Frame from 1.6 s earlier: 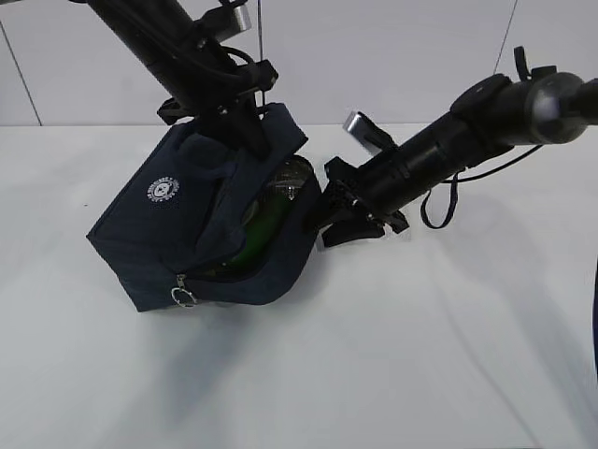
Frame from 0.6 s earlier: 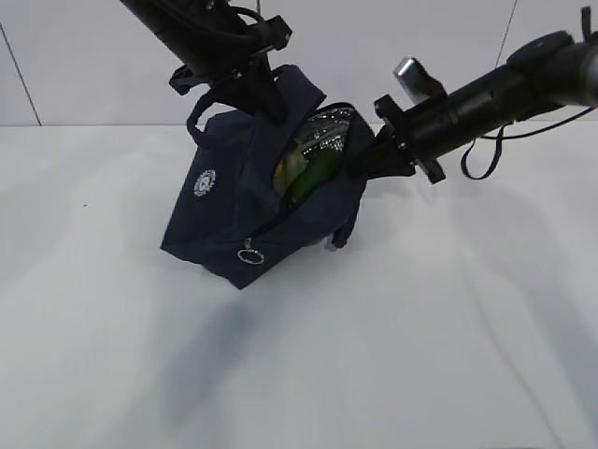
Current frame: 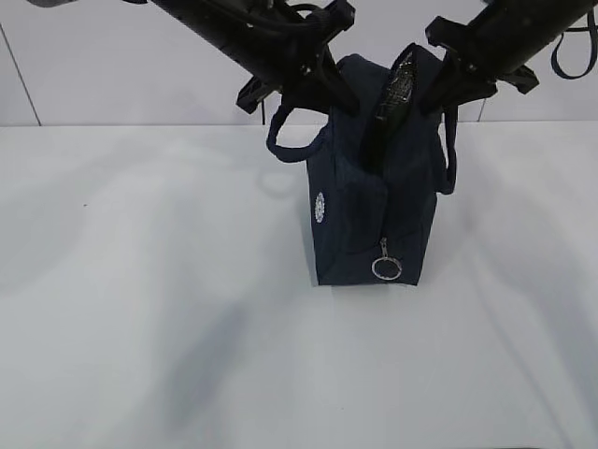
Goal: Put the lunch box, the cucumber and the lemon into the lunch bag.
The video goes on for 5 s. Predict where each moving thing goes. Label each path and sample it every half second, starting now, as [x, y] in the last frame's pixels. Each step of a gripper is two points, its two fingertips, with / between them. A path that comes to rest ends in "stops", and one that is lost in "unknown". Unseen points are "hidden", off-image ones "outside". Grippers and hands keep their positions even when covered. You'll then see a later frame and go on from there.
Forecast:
navy lunch bag: [376, 175] [371, 181] [366, 187] stops
robot's left gripper: [354, 114]/[354, 114] [332, 162]/[350, 150] [304, 129]/[340, 112] outside outside outside [110, 55]/[153, 73] [34, 204]/[65, 234] [26, 222]/[55, 254] [44, 220]/[75, 252] [100, 240]/[130, 268]
robot's right gripper: [425, 106]/[425, 106] [403, 111]/[411, 114] [386, 85]/[413, 97] outside outside outside outside outside [462, 224]/[483, 210] [430, 266]/[447, 245] [403, 293]/[416, 269]

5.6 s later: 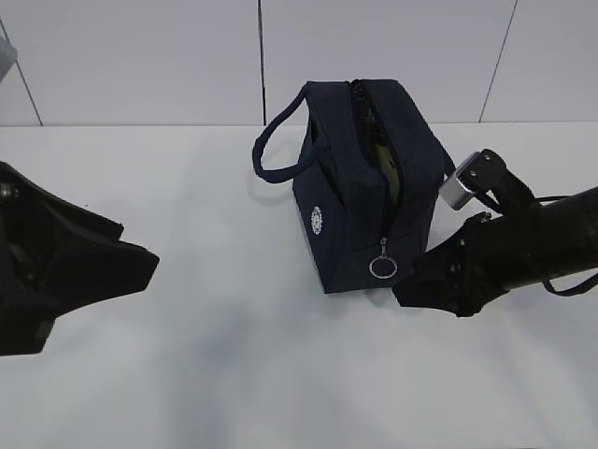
robot's right gripper: [398, 294]/[414, 271] [393, 289]/[409, 266] [374, 295]/[390, 274] [364, 290]/[377, 273] [368, 277]/[379, 265] [381, 281]/[394, 274] [379, 281]/[392, 275] [372, 275]/[386, 272] [377, 275]/[390, 272] [386, 261]/[392, 260] [391, 271]/[391, 271]

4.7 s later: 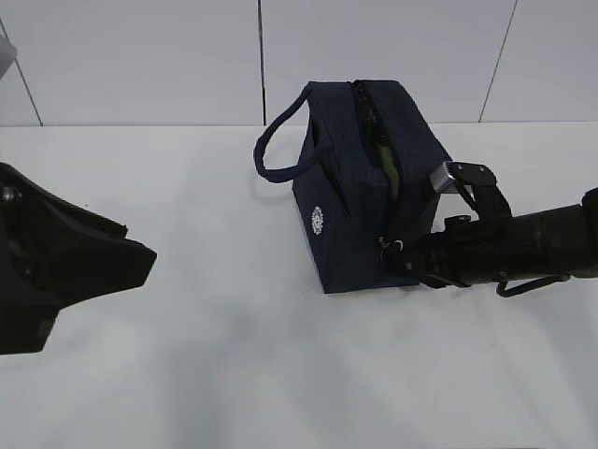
robot's left gripper: [124, 244]/[147, 264] [124, 244]/[147, 264] [124, 245]/[147, 264] [124, 245]/[147, 264] [136, 256]/[158, 275] [138, 258]/[160, 277] [138, 259]/[160, 277] [139, 259]/[161, 277] [140, 256]/[162, 274] stops
robot's right gripper: [390, 265]/[390, 265] [391, 287]/[391, 287] [372, 276]/[392, 265] [369, 276]/[389, 270] [373, 261]/[385, 261] [378, 266]/[380, 266] [376, 277]/[376, 277] [370, 282]/[370, 282] [374, 253]/[374, 253] [377, 230]/[377, 230] [380, 206]/[380, 206]

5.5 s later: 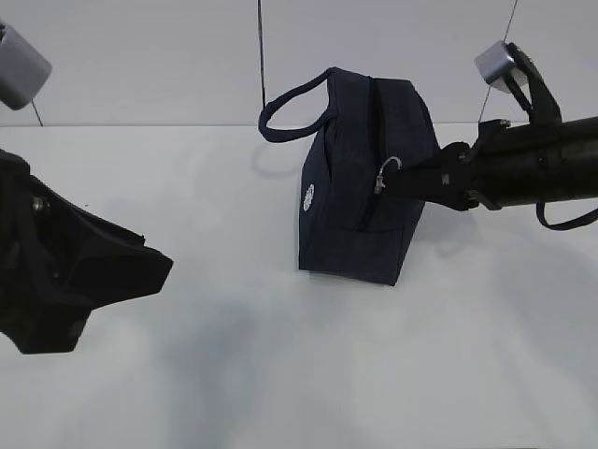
robot's left gripper: [143, 254]/[165, 272] [144, 255]/[167, 273] [144, 256]/[167, 274] [143, 257]/[166, 275] [143, 257]/[166, 275] [143, 257]/[166, 275] [143, 256]/[166, 274] [84, 231]/[106, 252] [4, 221]/[24, 246] outside outside
robot's right gripper: [387, 183]/[387, 183] [387, 150]/[387, 150] [388, 174]/[388, 174] [371, 210]/[393, 214] [340, 228]/[363, 239] [364, 216]/[384, 224] [369, 126]/[379, 146] [349, 147]/[370, 146] [337, 212]/[358, 214] [315, 232]/[339, 237] [305, 222]/[343, 238]

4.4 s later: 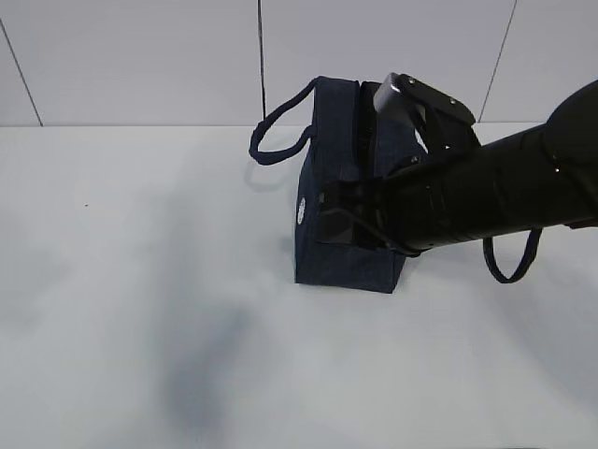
robot's right gripper: [320, 229]/[342, 233] [301, 230]/[339, 245] [312, 233]/[348, 248] [324, 224]/[358, 239] [333, 230]/[361, 242] [338, 229]/[365, 241] [345, 227]/[364, 236] [349, 224]/[366, 232] [354, 238]/[362, 241] [355, 243]/[355, 243] [339, 250]/[340, 250]

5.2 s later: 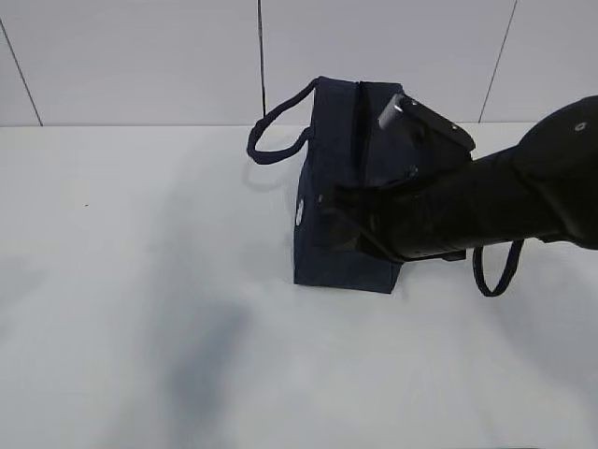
navy lunch bag: [355, 185] [349, 196] stops
robot's left gripper: outside outside outside outside [91, 197]/[117, 215] [209, 228]/[233, 245] [276, 256]/[297, 273] [268, 228]/[291, 242] [281, 231]/[308, 251] [300, 216]/[322, 231] [308, 221]/[308, 221]
robot's right gripper: [334, 241]/[334, 241] [331, 224]/[331, 224] [336, 216]/[336, 216] [340, 215]/[340, 215] [342, 213]/[342, 213] [343, 206]/[343, 206] [343, 206]/[344, 206] [343, 206]/[344, 206] [343, 206]/[344, 206] [343, 207]/[343, 207] [347, 195]/[347, 195]

